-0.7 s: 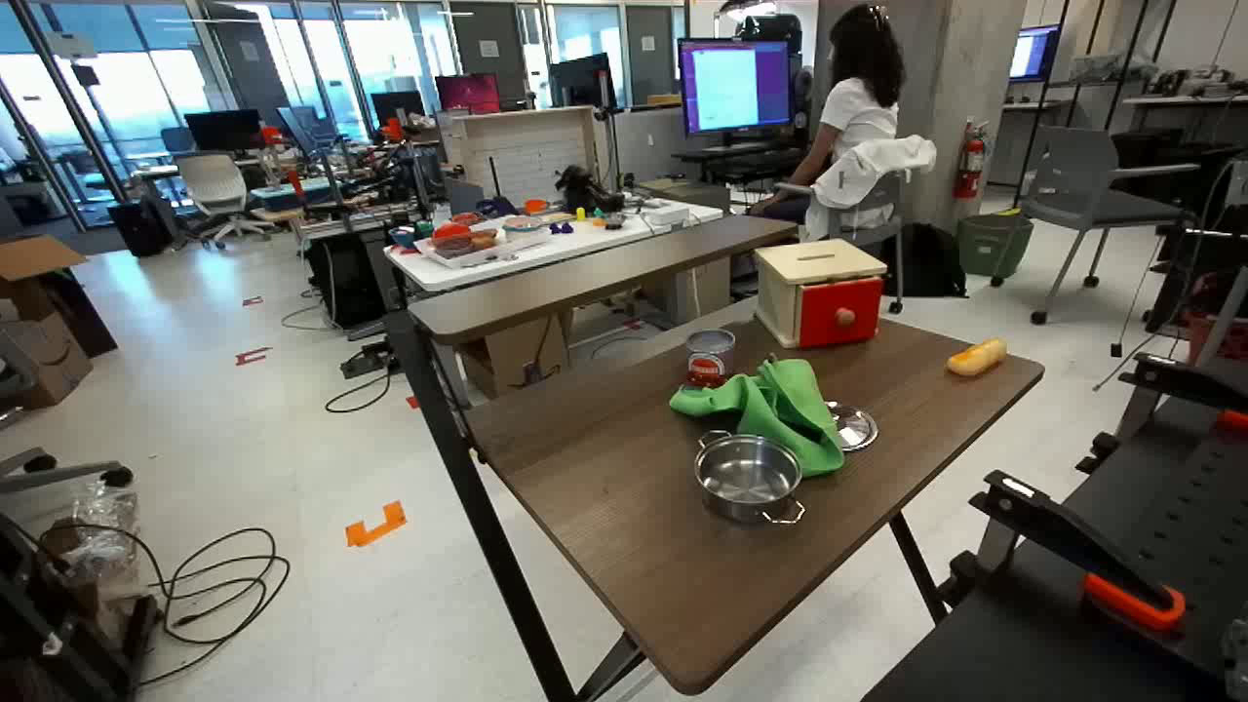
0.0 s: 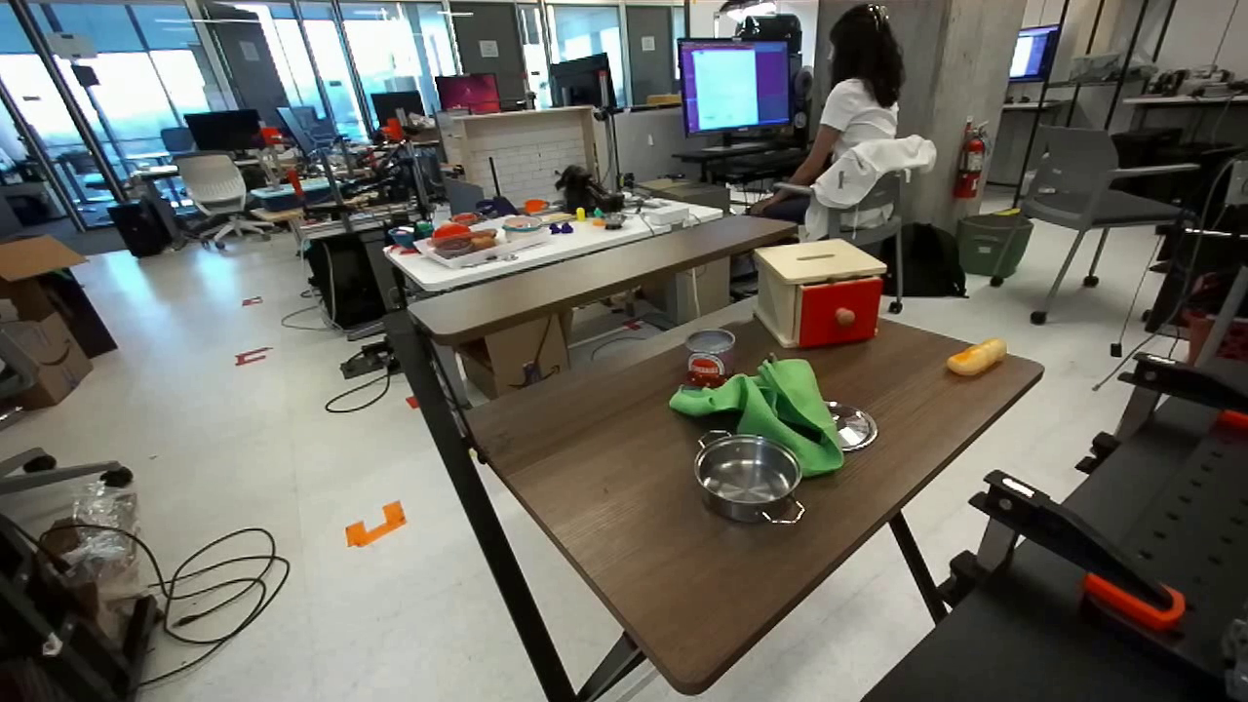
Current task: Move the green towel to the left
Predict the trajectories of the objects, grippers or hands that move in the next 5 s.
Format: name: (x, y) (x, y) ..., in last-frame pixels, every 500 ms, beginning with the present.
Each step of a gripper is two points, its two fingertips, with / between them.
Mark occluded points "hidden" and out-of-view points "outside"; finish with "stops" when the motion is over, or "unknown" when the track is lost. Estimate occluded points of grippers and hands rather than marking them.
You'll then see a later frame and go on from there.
green towel: (772, 411) (772, 411) (772, 411) (772, 411) (772, 411) (771, 412) (768, 413) (766, 415) (766, 420) (757, 419) (728, 412)
steel pot lid: (837, 425) (837, 425) (837, 425) (837, 425) (837, 425) (837, 426) (837, 427) (837, 427) (837, 427) (831, 425) (806, 417)
gripper: outside (895, 174)/(813, 195) (828, 324)/(753, 359) (810, 326)/(732, 359) (799, 359)/(717, 384) (783, 384)/(704, 401) (790, 377)/(714, 390) (813, 364)/(740, 375) (814, 398)/(738, 412) (807, 430)/(732, 444) (779, 422)/(707, 433)

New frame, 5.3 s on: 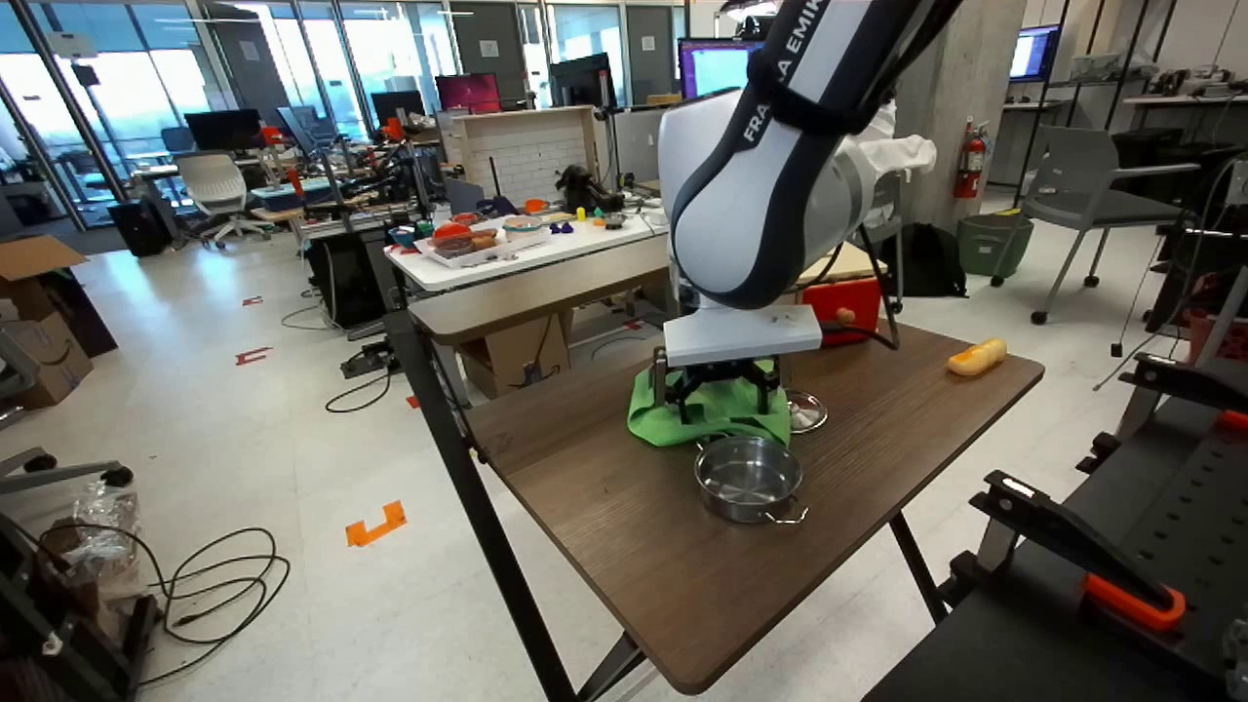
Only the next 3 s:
green towel: (710, 408) (707, 406) (704, 405) (700, 404) (695, 406) (670, 419) (642, 435)
gripper: (760, 412)/(689, 422) (741, 390)/(671, 398) (735, 413)/(665, 422) (705, 404)/(636, 412) (681, 424)/(611, 435) (670, 436)/(598, 449) (614, 475)/(535, 492)

